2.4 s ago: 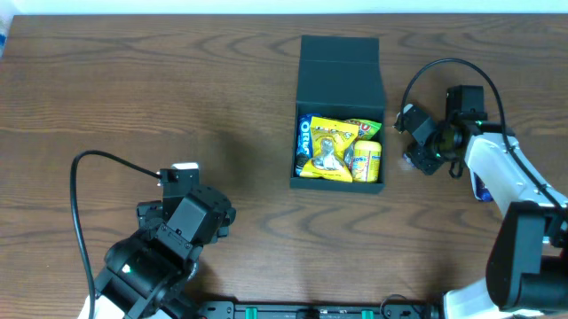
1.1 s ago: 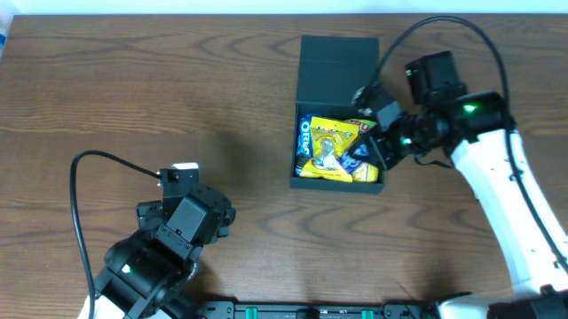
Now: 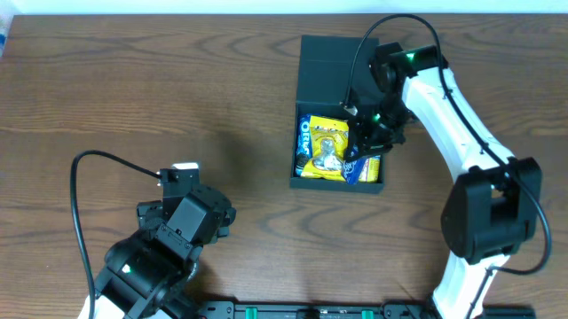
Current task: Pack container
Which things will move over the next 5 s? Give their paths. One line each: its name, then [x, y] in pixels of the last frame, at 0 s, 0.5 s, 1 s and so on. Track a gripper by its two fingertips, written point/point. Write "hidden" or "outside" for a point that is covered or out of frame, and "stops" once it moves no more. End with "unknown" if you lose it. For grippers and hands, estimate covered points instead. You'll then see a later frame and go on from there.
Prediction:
right gripper: [349, 155]/[364, 158] [346, 154]/[361, 157] [341, 155]/[361, 156] [332, 154]/[364, 154] [332, 140]/[363, 157] [343, 144]/[367, 175] [356, 164]/[377, 198] [378, 172]/[394, 206] [412, 160]/[421, 191] [447, 148]/[447, 175] [458, 152]/[472, 167]

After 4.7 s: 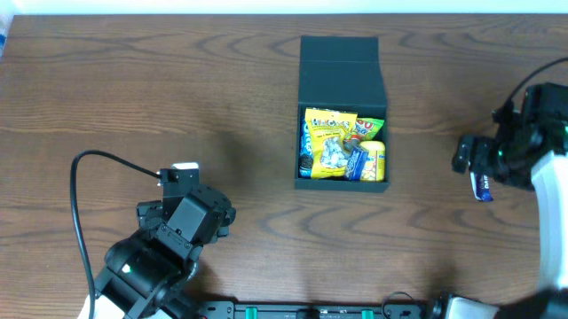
purple-blue chocolate bar: [479, 171] [479, 171] [479, 171] [477, 171] [471, 172] [470, 172] [464, 164] [429, 137] [364, 105] [344, 105] [342, 109]
right gripper: [459, 144]/[456, 170] [458, 156]/[481, 165] [454, 165]/[493, 164] [459, 170]/[486, 167] [462, 168]/[479, 165] [462, 167]/[477, 164] [457, 160]/[471, 156] [424, 136]/[434, 128] [362, 110]/[364, 97] [346, 109]/[347, 97] [345, 113]/[345, 102]

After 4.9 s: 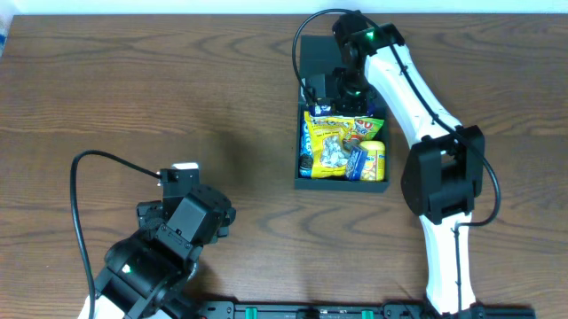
dark green lidded box: [342, 116] [342, 109] [342, 102] stops
small blue gum pack: [356, 164] [354, 157] [352, 150] stops
purple-blue chocolate bar: [342, 110] [342, 105] [343, 100] stops
yellow candy bag: [329, 145] [329, 138] [328, 130] stops
left gripper: [142, 207]/[227, 209] [142, 207]/[227, 209] [142, 207]/[227, 209] [142, 207]/[227, 209] [142, 207]/[227, 209] [152, 198]/[233, 197] [189, 143]/[249, 144] [245, 39]/[266, 55] [276, 17]/[291, 33] [297, 31]/[310, 46] [312, 38]/[324, 51]
right gripper: [344, 113]/[345, 103] [346, 113]/[347, 97] [347, 112]/[349, 92] [357, 119]/[364, 91] [354, 119]/[364, 128] [359, 120]/[367, 151] [374, 118]/[377, 149] [386, 113]/[387, 144] stops

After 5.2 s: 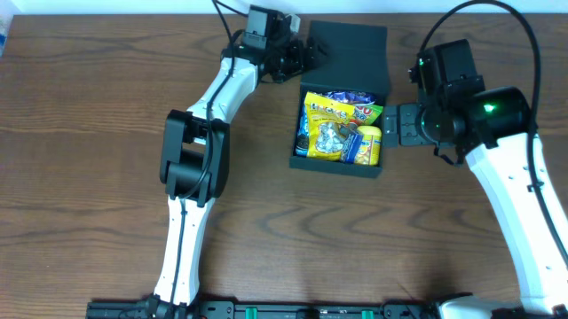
dark green lidded box: [343, 100] [351, 102] [362, 93] [360, 96] [354, 112] [344, 138] [344, 138] [344, 138] [344, 138] [343, 142] [342, 146]
purple-blue chocolate bar: [343, 98] [351, 100] [357, 102] [356, 103] [356, 104] hidden hidden hidden hidden hidden hidden
left gripper: [318, 41]/[329, 53] [332, 43]/[343, 54] [341, 40]/[348, 48] [334, 44]/[340, 51] [323, 64]/[331, 75] [316, 90]/[324, 106] [292, 115]/[298, 132] [271, 149]/[280, 158] [295, 170]/[303, 176] [303, 177]/[310, 183] [305, 177]/[311, 183]
right gripper: [385, 112]/[386, 142] [385, 112]/[386, 142] [385, 112]/[386, 142] [386, 110]/[387, 141] [388, 108]/[388, 139] [388, 106]/[388, 137] [377, 115]/[378, 145] [352, 134]/[356, 161] [349, 140]/[351, 167] [347, 143]/[348, 168] [348, 145]/[348, 170]

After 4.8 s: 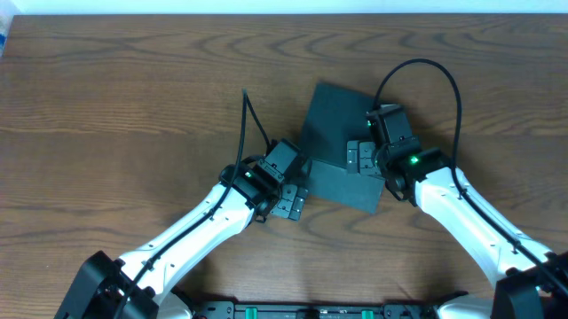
dark green lidded box: [342, 147] [343, 144] [343, 141] [347, 137] [348, 136] [348, 136] [348, 136] [349, 136] [341, 138] [322, 143] [319, 144]
left gripper: [302, 180]/[308, 186] [310, 173]/[316, 178] [318, 165]/[324, 171] [322, 160]/[328, 166] [306, 159]/[312, 166] [280, 136]/[287, 138] [278, 131]/[286, 131] [289, 142]/[297, 142] [289, 142]/[297, 142] [284, 140]/[292, 140] [264, 130]/[271, 130]
right gripper: [348, 145]/[348, 170] [348, 145]/[348, 170] [348, 145]/[348, 170] [348, 145]/[348, 170] [367, 152]/[366, 178] [396, 136]/[390, 160] [404, 123]/[395, 146] [400, 115]/[391, 138] [389, 111]/[381, 134] [373, 117]/[365, 140] [378, 128]/[371, 153]

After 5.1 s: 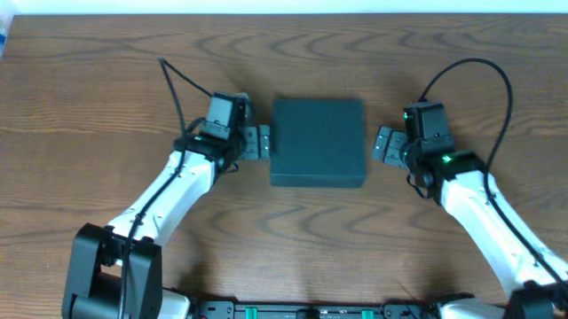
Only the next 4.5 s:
left gripper: [259, 128]/[266, 128] [255, 115]/[262, 115] [256, 107]/[264, 107] [259, 107]/[267, 107] [235, 125]/[260, 127] [194, 156]/[247, 161] [153, 188]/[233, 195] [150, 194]/[230, 203] [148, 201]/[226, 211] [147, 202]/[225, 213]
right gripper: [380, 130]/[374, 156] [372, 144]/[366, 169] [368, 148]/[362, 174] [368, 148]/[361, 174] [383, 164]/[391, 184] [408, 191]/[442, 201] [433, 217]/[493, 218] [431, 222]/[490, 222] [429, 226]/[487, 226] [426, 229]/[472, 226]

